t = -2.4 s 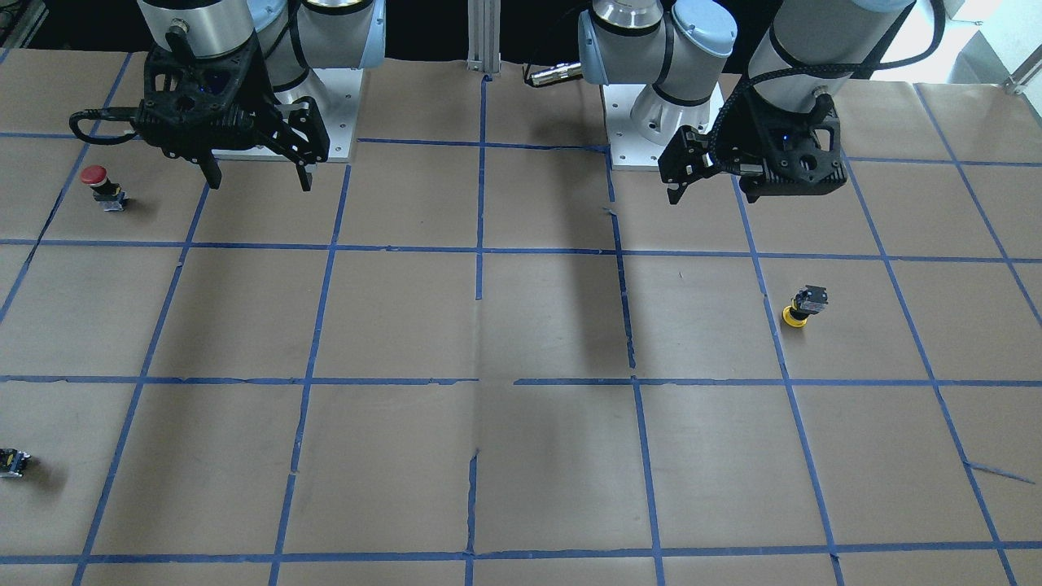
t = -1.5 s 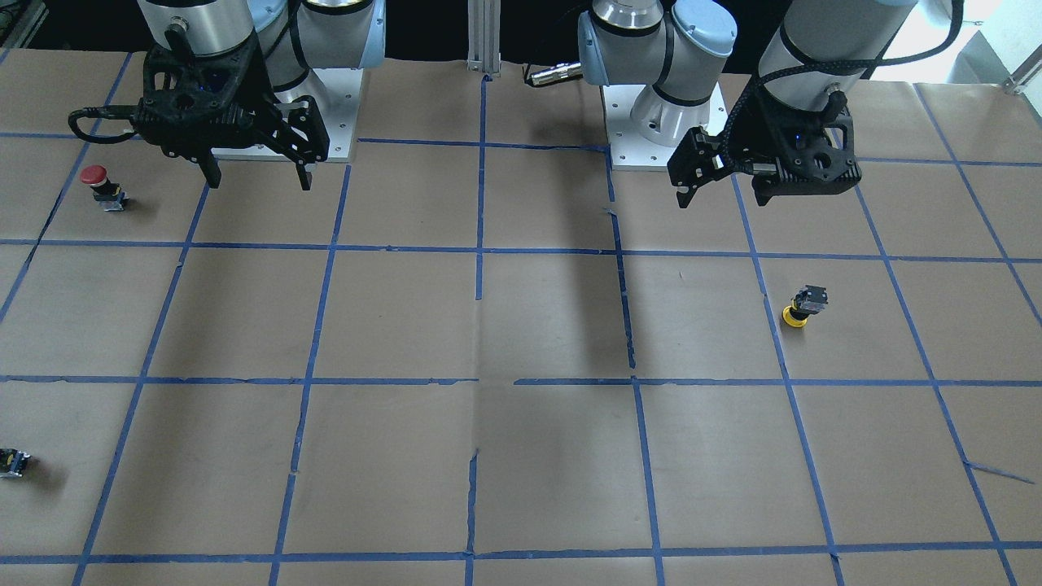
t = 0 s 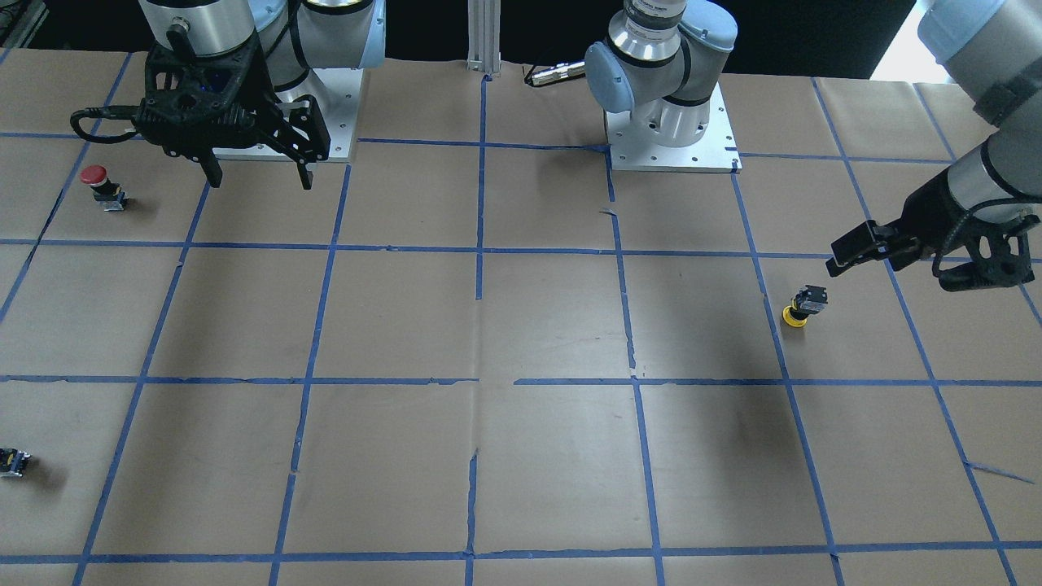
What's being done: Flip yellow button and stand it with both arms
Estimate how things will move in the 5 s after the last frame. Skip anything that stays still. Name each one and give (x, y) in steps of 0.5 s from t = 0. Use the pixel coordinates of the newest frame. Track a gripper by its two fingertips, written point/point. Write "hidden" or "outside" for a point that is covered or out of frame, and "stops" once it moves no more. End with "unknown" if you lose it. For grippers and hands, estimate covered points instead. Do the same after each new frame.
yellow push button: (804, 306) (804, 306) (804, 306) (804, 306) (805, 307) (806, 307) (780, 319) (700, 318) (584, 302) (502, 261) (442, 229)
robot's left gripper: (887, 264)/(829, 270) (870, 282)/(818, 286) (858, 294)/(810, 299) (841, 291)/(794, 296) (830, 290)/(792, 294) (818, 292)/(797, 294) (818, 299)/(796, 302) (709, 302)/(692, 308) (594, 276)/(583, 283) (518, 230)/(514, 239) (457, 189)/(455, 200)
robot's right gripper: (305, 185)/(223, 183) (305, 187)/(223, 185) (305, 187)/(223, 185) (306, 188)/(224, 185) (306, 188)/(224, 186) (306, 188)/(224, 186) (305, 188)/(223, 186) (300, 190)/(218, 186) (263, 189)/(181, 182) (269, 180)/(211, 184) (291, 153)/(277, 172)

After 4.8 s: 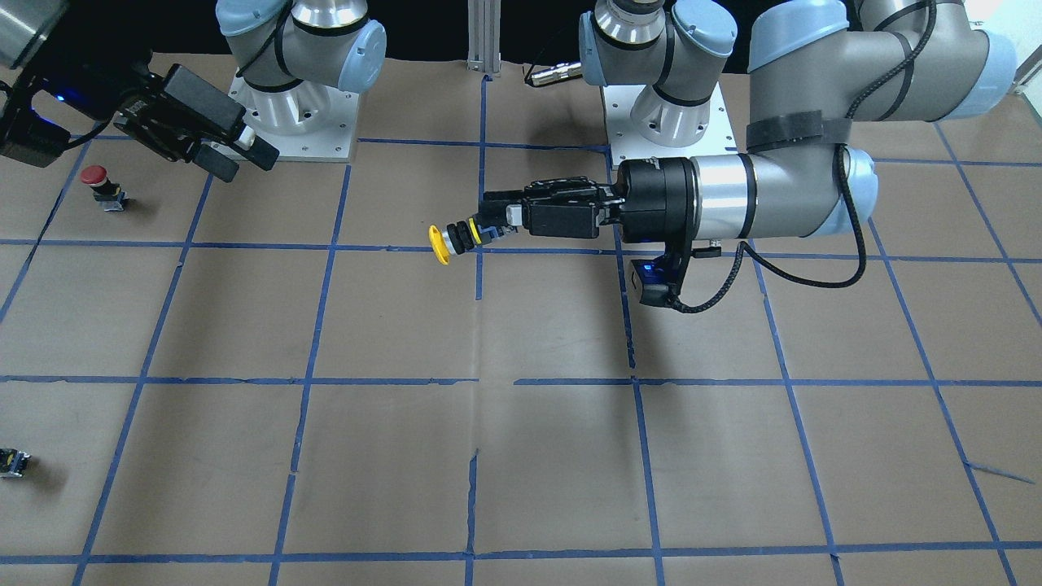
yellow push button: (461, 238) (420, 219) (391, 200) (383, 192) (382, 187) (381, 183) (380, 181) (346, 210) (286, 262) (212, 275) (136, 282)
robot's left gripper: (482, 204)/(478, 214) (439, 183)/(439, 197) (412, 166)/(411, 179) (402, 157)/(400, 169) (401, 154)/(399, 165) (401, 153)/(399, 165) (405, 151)/(403, 167) (425, 145)/(420, 170) (532, 216)/(505, 244) (693, 277)/(640, 301) (781, 262)/(709, 277)
robot's right gripper: (276, 163)/(241, 175) (302, 152)/(310, 175) (331, 193)/(349, 206) (367, 200)/(377, 211) (372, 201)/(379, 212) (377, 178)/(381, 189) (374, 176)/(378, 187) (343, 196)/(346, 207) (279, 259)/(268, 263) (232, 294)/(210, 292) (146, 293)/(119, 288)

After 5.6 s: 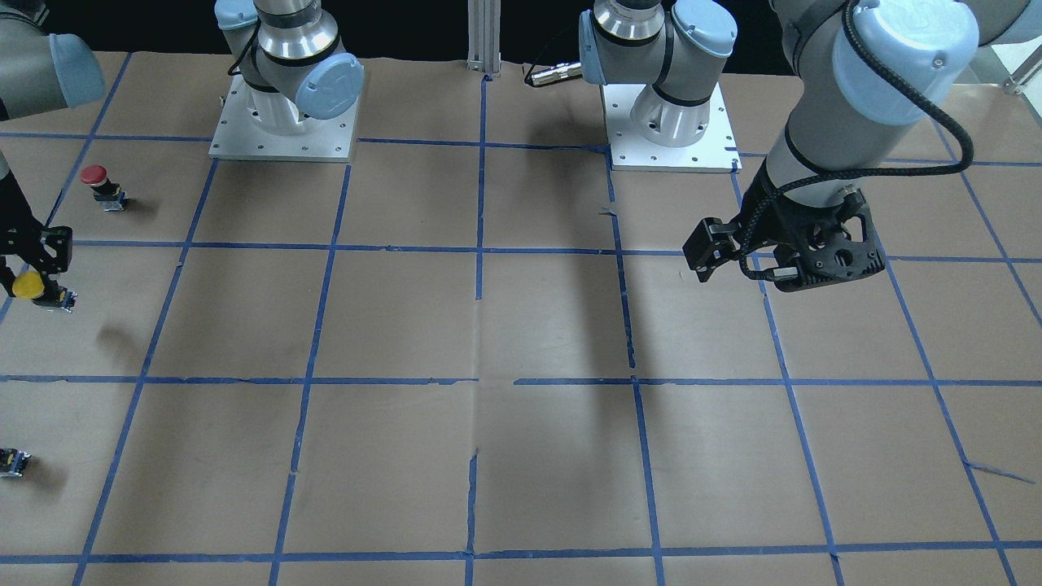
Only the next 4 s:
robot's left gripper: (775, 260)/(703, 274) (766, 244)/(695, 261) (767, 238)/(693, 251) (765, 240)/(691, 252) (760, 239)/(688, 250) (755, 234)/(682, 240) (756, 226)/(683, 228) (753, 224)/(681, 226) (764, 222)/(692, 226)
robot's right gripper: (55, 291)/(22, 292) (53, 297)/(21, 301) (61, 299)/(30, 302) (71, 297)/(37, 301) (78, 274)/(10, 283) (30, 226)/outside (61, 199)/outside (195, 218)/(111, 220) (249, 238)/(160, 236)

